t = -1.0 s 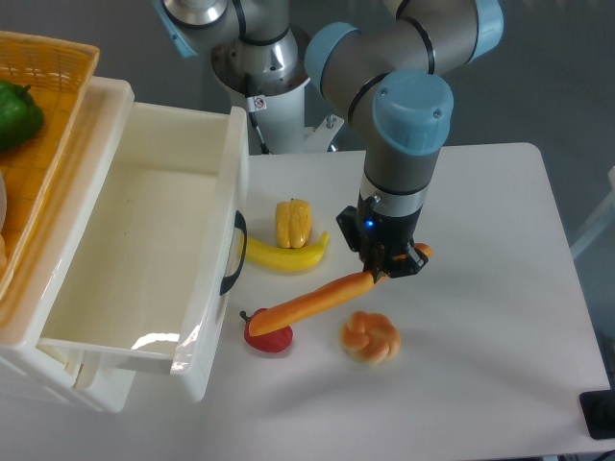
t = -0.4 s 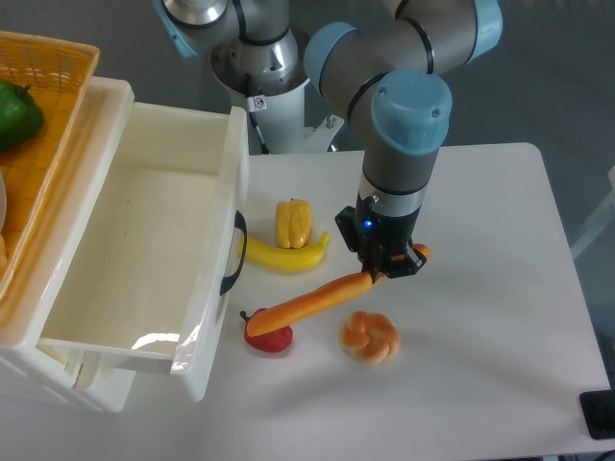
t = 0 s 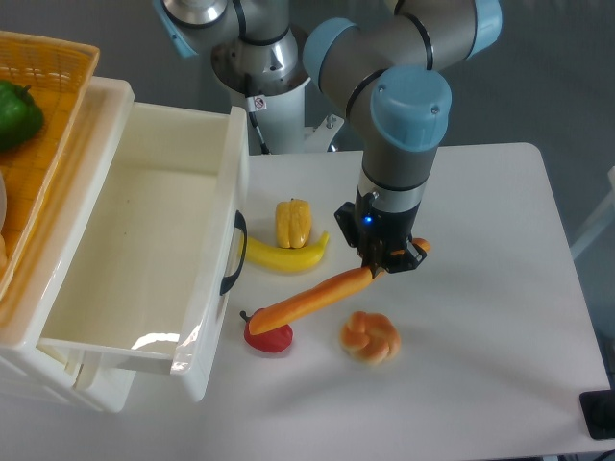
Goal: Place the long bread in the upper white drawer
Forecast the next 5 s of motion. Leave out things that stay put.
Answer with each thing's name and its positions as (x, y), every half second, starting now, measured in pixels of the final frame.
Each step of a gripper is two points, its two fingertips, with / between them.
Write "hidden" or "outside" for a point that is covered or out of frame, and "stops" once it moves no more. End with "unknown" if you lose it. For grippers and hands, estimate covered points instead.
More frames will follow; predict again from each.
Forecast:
long orange bread: (337, 287) (341, 275) (319, 244) (299, 232) (270, 206) (227, 185) (175, 194) (144, 211) (151, 235) (161, 246) (162, 246)
gripper: (373, 272)/(373, 272) (377, 255)/(377, 255) (356, 209)/(356, 209) (326, 195)/(326, 195) (300, 173)/(300, 173) (250, 140)/(250, 140) (203, 153)/(203, 153) (185, 174)/(171, 170) (193, 185)/(164, 175) (200, 186)/(157, 170) (242, 194)/(197, 179)

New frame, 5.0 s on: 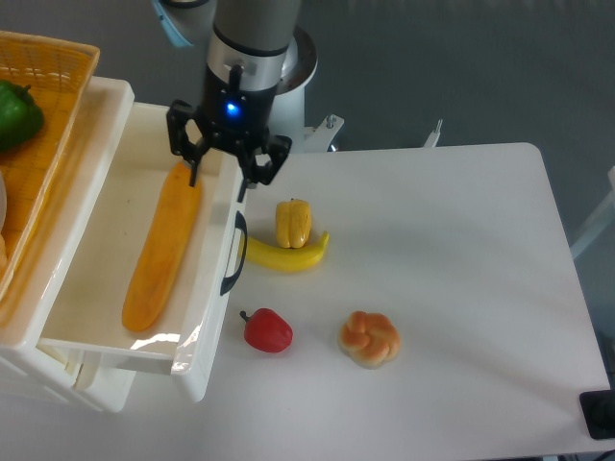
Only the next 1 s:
gripper: (242, 194)/(197, 179) (293, 226)/(239, 209) (343, 249)/(279, 228)

